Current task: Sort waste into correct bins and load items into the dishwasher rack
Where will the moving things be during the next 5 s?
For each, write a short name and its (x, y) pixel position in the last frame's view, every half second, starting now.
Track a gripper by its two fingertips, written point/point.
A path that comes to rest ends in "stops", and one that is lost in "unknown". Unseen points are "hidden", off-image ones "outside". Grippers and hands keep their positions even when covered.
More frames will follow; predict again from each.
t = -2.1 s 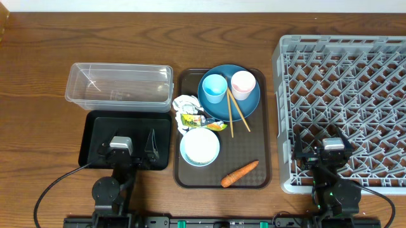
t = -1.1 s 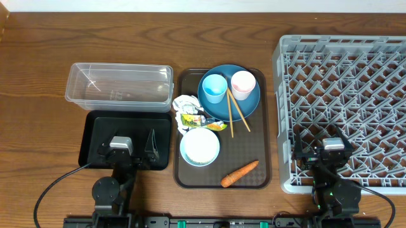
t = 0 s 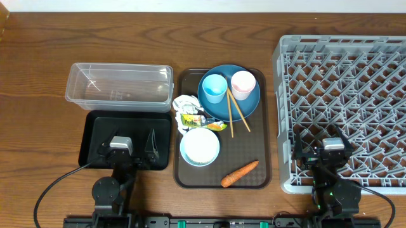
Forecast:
left gripper: (116, 130)/(153, 129) (116, 130)/(153, 129) (134, 131)/(168, 137) (132, 139)/(168, 155) (156, 128)/(174, 141) (170, 123)/(179, 132) (170, 121)/(177, 131) (177, 117)/(184, 132) (190, 113)/(194, 129) (195, 112)/(199, 128) (195, 113)/(198, 127)

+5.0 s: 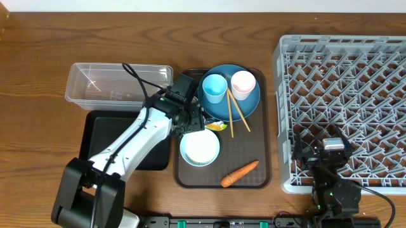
yellow-green snack wrapper: (203, 122) (204, 124) (207, 125) (207, 125) (207, 124) (207, 125) (207, 125) (207, 125) (204, 120) (198, 113) (183, 106)
left gripper: (195, 113)/(198, 127) (195, 115)/(197, 128) (193, 115)/(195, 127) (193, 115)/(194, 127) (194, 116)/(195, 127) (194, 117)/(195, 127) (195, 118)/(196, 126) (195, 119)/(196, 124) (191, 113)/(192, 117) (183, 101)/(184, 105) (169, 95)/(170, 99)

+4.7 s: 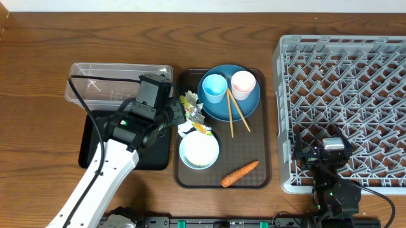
yellow-green snack wrapper: (193, 114) (177, 101) (160, 89) (141, 75) (136, 87) (126, 96) stops
left gripper: (180, 101)/(181, 105) (161, 92)/(162, 95) (143, 82)/(144, 85) (124, 71)/(125, 75) (123, 80)/(125, 86) (121, 82)/(127, 97) (143, 88)/(149, 105) (169, 96)/(174, 116) (187, 106)/(189, 128) (189, 108)/(190, 129) (189, 109)/(190, 130)

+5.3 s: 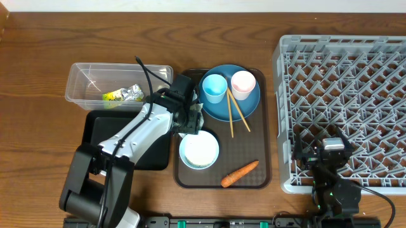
left gripper: (190, 109)/(190, 130) (199, 112)/(198, 132) (204, 113)/(201, 132) (204, 111)/(200, 130) (202, 112)/(199, 127) (199, 115)/(198, 120) (196, 110)/(196, 115) (193, 105)/(193, 109) (184, 101)/(186, 110) (174, 97)/(177, 112) (163, 93)/(168, 115)

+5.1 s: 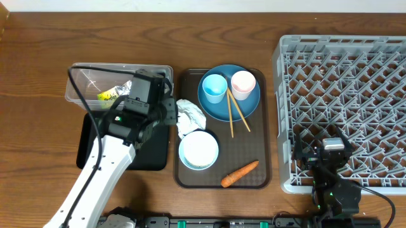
large crumpled white napkin: (190, 118) (190, 118) (190, 118) (190, 118) (190, 118) (190, 117) (189, 112) (188, 108) (184, 93) (163, 81) (150, 81)
left gripper: (161, 92)/(166, 115) (182, 103)/(187, 124) (191, 107)/(194, 127) (195, 111)/(195, 128) (194, 114)/(194, 126) (193, 116)/(193, 123) (191, 112)/(192, 118) (190, 108)/(190, 113) (182, 98)/(183, 102) (163, 88)/(165, 92) (154, 86)/(155, 91)

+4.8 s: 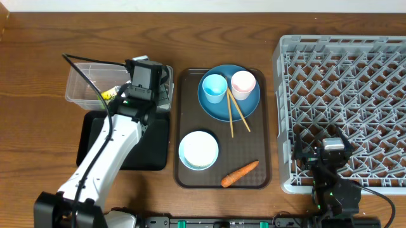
large crumpled white napkin: (149, 80) (151, 83) (152, 84) (151, 88) stops
left gripper: (154, 85)/(155, 90) (155, 87)/(156, 92) (154, 82)/(160, 100) (157, 98)/(167, 117) (174, 118)/(182, 136) (191, 127)/(198, 142) (202, 133)/(207, 148) (208, 137)/(211, 154) (213, 140)/(215, 160) (217, 141)/(219, 160) (219, 140)/(220, 159)

